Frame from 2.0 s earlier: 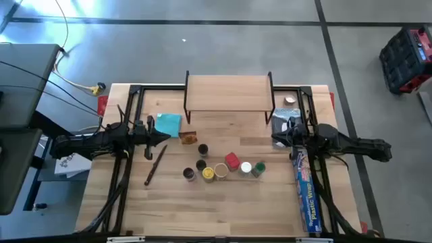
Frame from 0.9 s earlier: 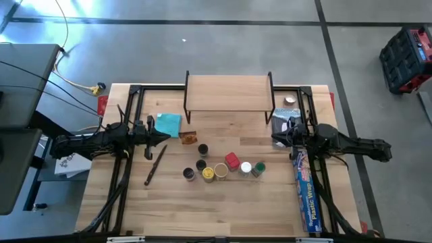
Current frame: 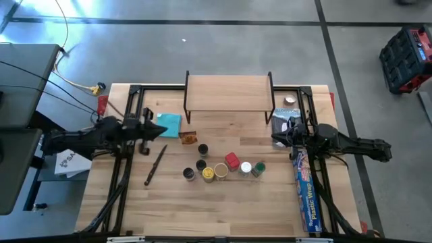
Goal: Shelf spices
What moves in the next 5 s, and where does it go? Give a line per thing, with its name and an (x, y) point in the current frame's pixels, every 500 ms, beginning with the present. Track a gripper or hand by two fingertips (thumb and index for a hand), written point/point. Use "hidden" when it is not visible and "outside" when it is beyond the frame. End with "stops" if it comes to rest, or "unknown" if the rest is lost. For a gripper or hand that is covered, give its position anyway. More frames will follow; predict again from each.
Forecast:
brown spice packet: (188, 138) (188, 138) (189, 138) (189, 138) (191, 131) (196, 99) (196, 84) stops
robot's left gripper: (170, 129)/(170, 129) (184, 128)/(185, 135) (184, 129)/(187, 139) (189, 133)/(190, 135) (195, 129)/(195, 129) (202, 90)/(202, 90) (198, 79)/(198, 79) (198, 83)/(198, 83) (197, 81)/(198, 83) (196, 76)/(197, 81) (190, 75)/(190, 82)

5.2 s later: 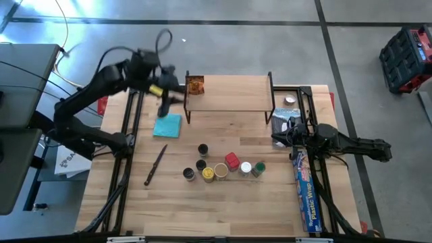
robot's left gripper: (190, 99)/(189, 105) (193, 152)/(193, 155) (189, 157)/(190, 159) (196, 148)/(197, 157) (204, 143)/(206, 154) (204, 143)/(207, 153) (205, 143)/(207, 152) (209, 122)/(211, 132) (194, 91)/(198, 99) (192, 88)/(196, 96) (191, 88)/(196, 96)

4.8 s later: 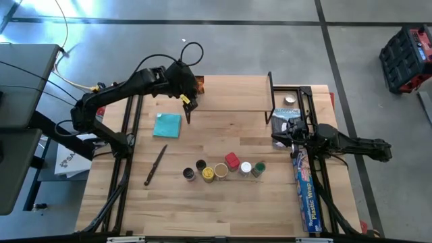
robot's left gripper: (192, 88)/(196, 96) (191, 88)/(196, 96) (191, 88)/(196, 96) (192, 89)/(196, 97) (193, 91)/(197, 99) (192, 91)/(197, 100) (189, 85)/(195, 95) (185, 80)/(191, 91) (177, 85)/(183, 97) (172, 92)/(179, 105) (172, 93)/(178, 106)

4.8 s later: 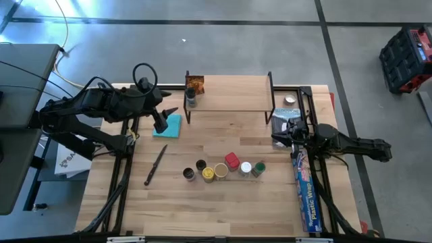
green-lidded spice jar: (258, 169) (258, 169) (258, 169) (258, 169) (258, 169) (258, 169) (258, 169) hidden hidden hidden (259, 92)
robot's left gripper: (172, 93)/(178, 106) (171, 93)/(178, 106) (172, 100)/(178, 113) (182, 126)/(187, 138) (180, 131)/(186, 143) stops
robot's right gripper: (271, 135)/(271, 135) (271, 135)/(271, 135) (271, 135)/(271, 135) (280, 119)/(280, 119) (274, 138)/(274, 138) (259, 152)/(259, 147) (257, 164)/(261, 153) (256, 171)/(263, 162) (257, 173)/(262, 164) (264, 166)/(267, 158) (259, 115)/(261, 106)

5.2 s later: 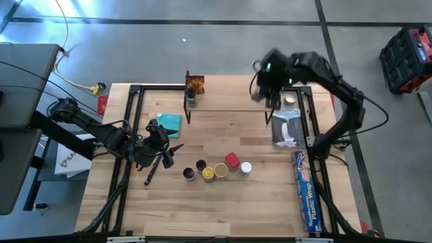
green-lidded spice jar: (259, 92) (261, 84) (262, 79) (261, 78) (262, 80) (262, 84) (264, 83) (263, 82) (264, 80) (263, 78) (262, 77)
human hand on the right: outside outside (303, 239)/(299, 222) (305, 239)/(300, 221) (312, 240)/(305, 225) outside outside (310, 241)/(313, 228) (310, 241)/(313, 228) (311, 242)/(314, 230) outside
robot's right gripper: (263, 95)/(264, 86) (264, 84)/(262, 76) (266, 81)/(264, 73) (265, 83)/(263, 74) (264, 82)/(264, 74) (264, 85)/(265, 77) (265, 84)/(268, 77) (265, 82)/(269, 73) (266, 80)/(270, 70) (263, 78)/(270, 70) (262, 78)/(266, 72)

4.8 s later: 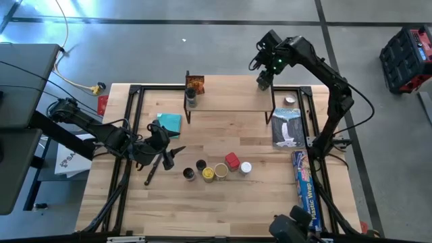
human hand on the right: outside (303, 238)/(302, 219) (303, 235)/(301, 217) (302, 233)/(300, 214) (309, 240)/(312, 229) outside outside outside outside outside outside
robot's left gripper: (181, 134)/(186, 146) (181, 134)/(186, 146) (181, 134)/(186, 146) (181, 134)/(186, 147) (181, 135)/(186, 147) (180, 135)/(185, 148) (179, 143)/(184, 156) stops
robot's right gripper: (262, 78)/(267, 72) (261, 78)/(262, 69) (261, 78)/(261, 69) (260, 79)/(261, 68) (265, 72)/(266, 58) (255, 128)/(253, 114) (255, 165)/(260, 152) (243, 174)/(249, 162) (239, 173)/(246, 163) (237, 173)/(243, 163) (237, 170)/(242, 163)

